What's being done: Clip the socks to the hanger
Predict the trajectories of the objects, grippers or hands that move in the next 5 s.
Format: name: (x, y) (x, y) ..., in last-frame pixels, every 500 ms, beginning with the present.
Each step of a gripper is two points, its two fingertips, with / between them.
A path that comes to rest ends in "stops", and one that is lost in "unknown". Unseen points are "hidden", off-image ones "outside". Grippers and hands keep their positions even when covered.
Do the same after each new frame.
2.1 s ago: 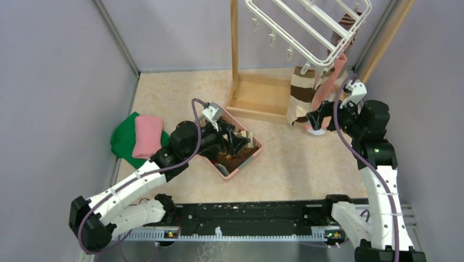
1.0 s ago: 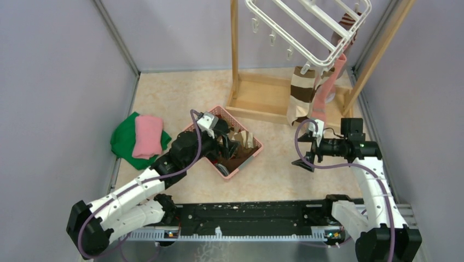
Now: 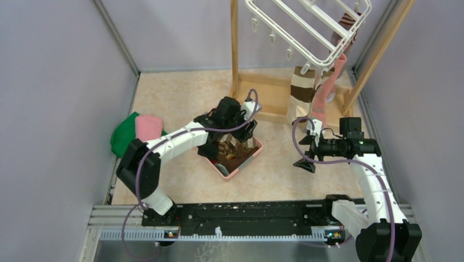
brown striped sock: (239, 141) (239, 141) (239, 140) (244, 137) (249, 135) (253, 134) (260, 130) (269, 118) (269, 120) (271, 121) (271, 127)
robot's left gripper: (244, 127)/(251, 136) (240, 129)/(246, 137) (245, 134)/(245, 134) (245, 122)/(245, 122) (252, 124)/(252, 124) (258, 125)/(258, 125) (250, 120)/(253, 125) (236, 127)/(240, 137) (256, 134)/(260, 147) (264, 138)/(266, 141) (263, 147)/(263, 147)
robot's right gripper: (293, 164)/(299, 143) (293, 164)/(298, 144) (293, 164)/(299, 144) (293, 165)/(298, 145) (290, 154)/(290, 128) (268, 146)/(268, 127) (266, 120)/(266, 119) (275, 99)/(275, 98) (275, 102)/(275, 101) (276, 103)/(276, 102) (286, 113)/(286, 111)

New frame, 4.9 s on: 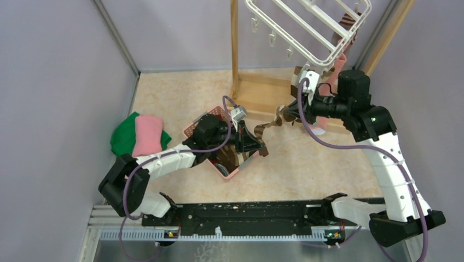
brown striped sock: (271, 127) (269, 130) (267, 134) (268, 135) (268, 131) (272, 138) (275, 148) (277, 159) stops
robot's left gripper: (264, 146)/(264, 146) (264, 152)/(264, 152) (272, 131)/(272, 131) (275, 124)/(275, 124) (275, 123)/(275, 123) (267, 129)/(266, 128) (257, 137)/(258, 162) (275, 138)/(273, 159) (283, 148)/(279, 162) (283, 152)/(283, 152) (279, 149)/(279, 149)
robot's right gripper: (284, 110)/(285, 109) (286, 136)/(293, 112) (281, 154)/(282, 131) (276, 142)/(278, 127) (278, 132)/(278, 131) (281, 139)/(282, 138) (284, 151)/(284, 150) (284, 159)/(284, 158) (284, 160)/(284, 159) (284, 160)/(284, 159) (288, 143)/(289, 138)

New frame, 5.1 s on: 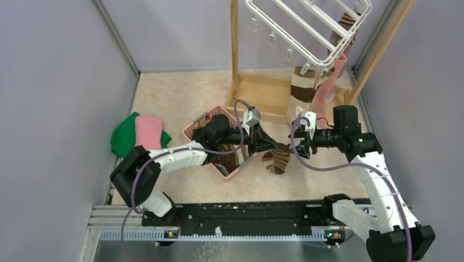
brown striped sock: (277, 159) (277, 158) (278, 157) (279, 159) (280, 160) (284, 152) (291, 136) (290, 138) stops
robot's left gripper: (279, 146)/(279, 146) (275, 147)/(275, 147) (275, 143)/(275, 143) (274, 138)/(274, 146) (259, 127)/(262, 149) (263, 123)/(263, 145) (260, 83)/(262, 100) (274, 70)/(273, 78) (284, 54)/(281, 65) (290, 50)/(287, 64) (294, 49)/(291, 64)
robot's right gripper: (287, 150)/(288, 137) (284, 156)/(284, 140) (281, 148)/(281, 147) (283, 147)/(283, 146) (285, 150)/(285, 149) (288, 140)/(288, 139) (293, 130)/(293, 129) stops

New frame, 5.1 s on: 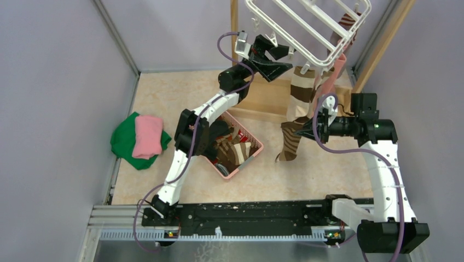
brown striped sock: (289, 141) (290, 141) (290, 141) (290, 142) (290, 142) (290, 137) (288, 119) (283, 100) (283, 93) (282, 91) (281, 89)
robot's left gripper: (294, 49)/(291, 64) (293, 47)/(292, 62) (294, 47)/(293, 60) (294, 45)/(293, 58) (294, 46)/(293, 55) (293, 48)/(293, 51) (291, 48)/(291, 50) stops
robot's right gripper: (294, 131)/(294, 131) (294, 132)/(294, 131) (294, 133)/(294, 132) (294, 133)/(294, 132) (294, 133)/(294, 132) (294, 132)/(294, 131) (289, 108)/(289, 107) (289, 86)/(289, 85) (286, 80)/(287, 80) (285, 77)/(286, 77) (284, 76)/(285, 75)

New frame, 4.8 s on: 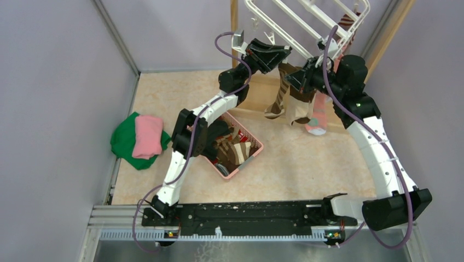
brown striped sock: (281, 90) (281, 88) (281, 98) (280, 94) (278, 91) (280, 89) (281, 93) (283, 99) (284, 102) (286, 104) (291, 104)
robot's left gripper: (290, 47)/(289, 50) (290, 47)/(289, 50) (288, 47)/(287, 49) (288, 47)/(287, 49) (287, 46)/(286, 48) (286, 45)/(286, 47) (287, 44)/(285, 48) (289, 44)/(287, 52) (284, 57)/(285, 67) (265, 67)/(267, 80) (268, 61)/(269, 80)
robot's right gripper: (285, 76)/(285, 76) (285, 74)/(285, 74) (284, 85)/(285, 84) (283, 82)/(283, 82) (281, 78)/(282, 78) (284, 75)/(284, 75) (284, 87)/(284, 87) (287, 88)/(287, 88) (288, 89)/(288, 89) (289, 91)/(289, 91) (295, 91)/(295, 91)

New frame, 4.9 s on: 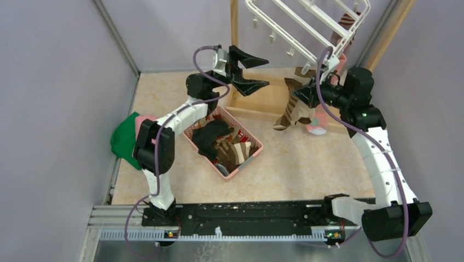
brown striped sock: (289, 104) (296, 105) (303, 102) (304, 103) (301, 115) (298, 128) (297, 132) (297, 133) (297, 133) (300, 127) (307, 117)
robot's left gripper: (267, 61)/(268, 81) (284, 55)/(285, 73) (284, 48)/(287, 63) (285, 45)/(288, 61) (282, 55)/(285, 69) (256, 60)/(259, 76) (235, 22)/(239, 28) (240, 13)/(242, 9) (248, 3)/outside (253, 13)/(253, 13) (257, 20)/(257, 20)
robot's right gripper: (293, 91)/(293, 91) (302, 90)/(303, 90) (313, 88)/(313, 88) (312, 89)/(312, 89) (307, 100)/(308, 100) (303, 116)/(304, 116) (301, 122)/(301, 121) (301, 122)/(301, 122) (301, 122)/(301, 122) (305, 118)/(305, 117) (313, 105)/(313, 105)

